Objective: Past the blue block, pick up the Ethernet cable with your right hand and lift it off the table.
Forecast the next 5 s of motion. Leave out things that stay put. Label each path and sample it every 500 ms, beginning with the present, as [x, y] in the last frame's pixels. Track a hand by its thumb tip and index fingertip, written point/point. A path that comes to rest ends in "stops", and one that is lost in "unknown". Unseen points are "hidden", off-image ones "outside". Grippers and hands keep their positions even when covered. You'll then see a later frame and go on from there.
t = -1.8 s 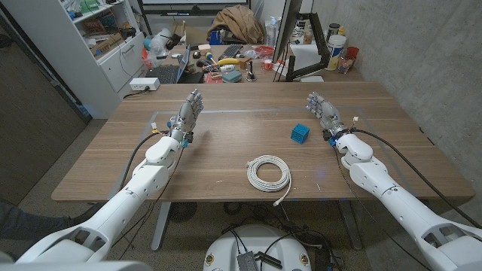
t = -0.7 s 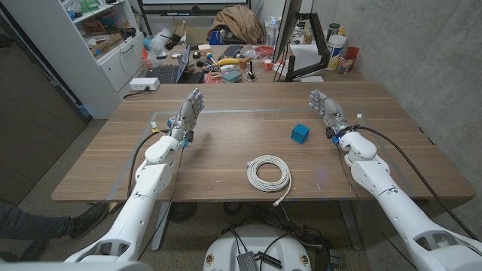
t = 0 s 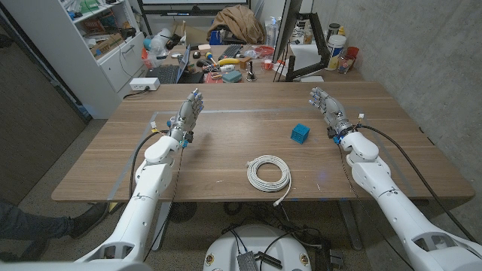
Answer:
right robot hand: [322, 93]/[317, 87] [324, 91]/[316, 85] [325, 89]/[318, 83] [327, 89]/[318, 83] [329, 88]/[321, 82] [333, 87]/[323, 81] [335, 88]/[324, 81] [335, 90]/[326, 83] [335, 92]/[326, 84] [334, 94]/[325, 87] [332, 97]/[324, 89]

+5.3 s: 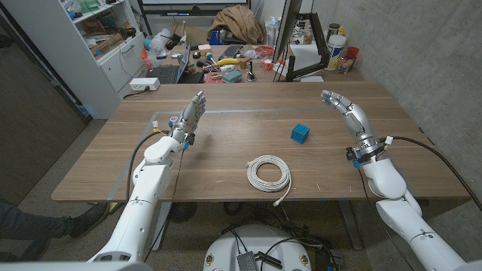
right robot hand: [331, 99]/[323, 91] [327, 102]/[319, 94] [321, 105]/[315, 97] [315, 111]/[309, 102] [311, 115]/[305, 104] [307, 120]/[301, 107] [301, 125]/[297, 111] [296, 131]/[293, 114] [293, 136]/[290, 119] [290, 142]/[286, 124] [287, 147]/[283, 128]

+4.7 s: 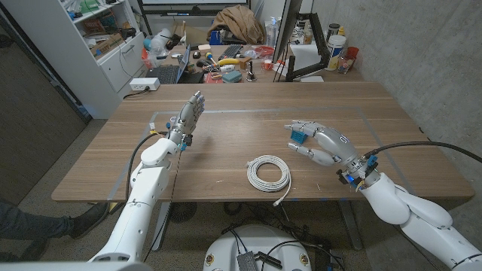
right robot hand: [288, 145]/[285, 126] [287, 149]/[283, 129] [285, 155]/[281, 132] [285, 161]/[280, 136] [285, 166]/[280, 140] [284, 170]/[278, 145] [284, 175]/[277, 149] [285, 180]/[276, 154] [285, 184]/[275, 159] [284, 188]/[273, 163] [282, 191]/[271, 167]

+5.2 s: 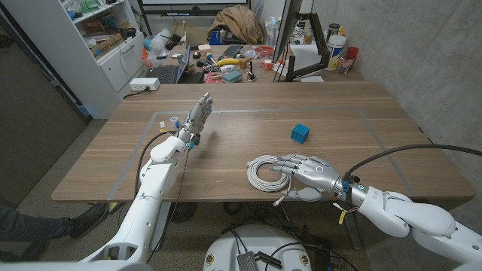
right robot hand: [282, 193]/[270, 169] [281, 193]/[268, 170] [280, 194]/[267, 172] [280, 193]/[267, 172] [279, 193]/[266, 172] [278, 193]/[267, 175] [277, 192]/[267, 177] [276, 192]/[268, 179] stops

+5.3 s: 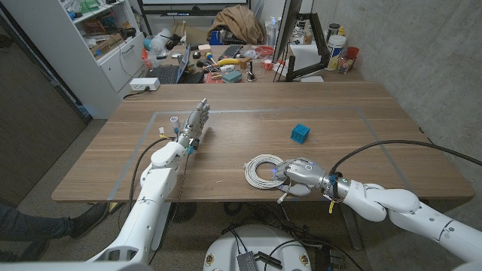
coiled white Ethernet cable: [267, 172] [268, 170] [269, 166] [271, 160] [273, 154] [274, 149] [274, 144] [272, 138] [271, 132] [270, 127] [270, 125]
right robot hand: [278, 187]/[272, 180] [279, 184]/[274, 177] [281, 180]/[275, 173] [283, 175]/[277, 167] [286, 169]/[279, 162] [288, 165]/[280, 157] [289, 159]/[281, 152] [287, 154]/[279, 145] [286, 148]/[277, 139] [286, 144]/[277, 135] [286, 142]/[277, 132]

